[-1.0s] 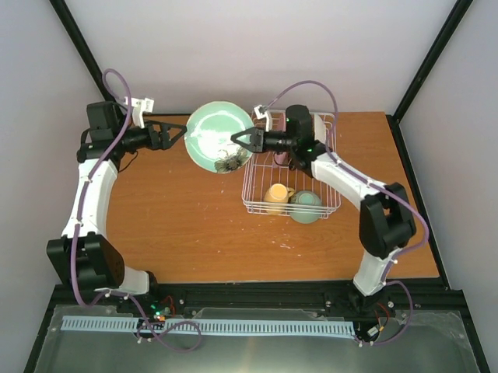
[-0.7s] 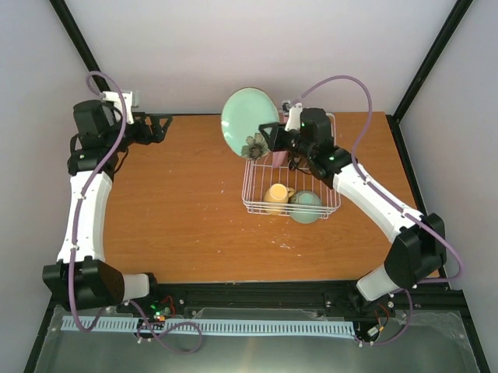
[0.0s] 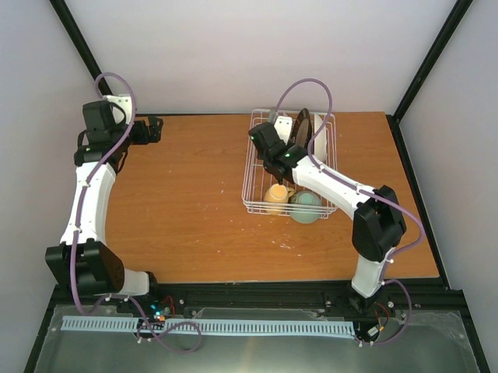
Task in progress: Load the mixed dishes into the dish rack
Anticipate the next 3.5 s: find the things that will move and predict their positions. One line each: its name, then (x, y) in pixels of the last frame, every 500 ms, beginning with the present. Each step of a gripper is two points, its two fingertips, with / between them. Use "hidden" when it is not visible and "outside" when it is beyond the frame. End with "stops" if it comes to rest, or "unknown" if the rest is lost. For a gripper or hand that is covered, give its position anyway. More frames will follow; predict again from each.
robot's left gripper: (134, 122)/(162, 122) (133, 123)/(161, 122) (133, 124)/(162, 124) (134, 124)/(162, 124) (133, 124)/(162, 124) (135, 128)/(164, 129) (150, 132)/(173, 131) (151, 129)/(173, 127)
robot's right gripper: (275, 141)/(279, 141) (271, 141)/(274, 141) (266, 145)/(269, 145) (258, 140)/(274, 143) (264, 132)/(281, 136) (290, 114)/(314, 120) (330, 139)/(357, 145) (344, 144)/(371, 150)

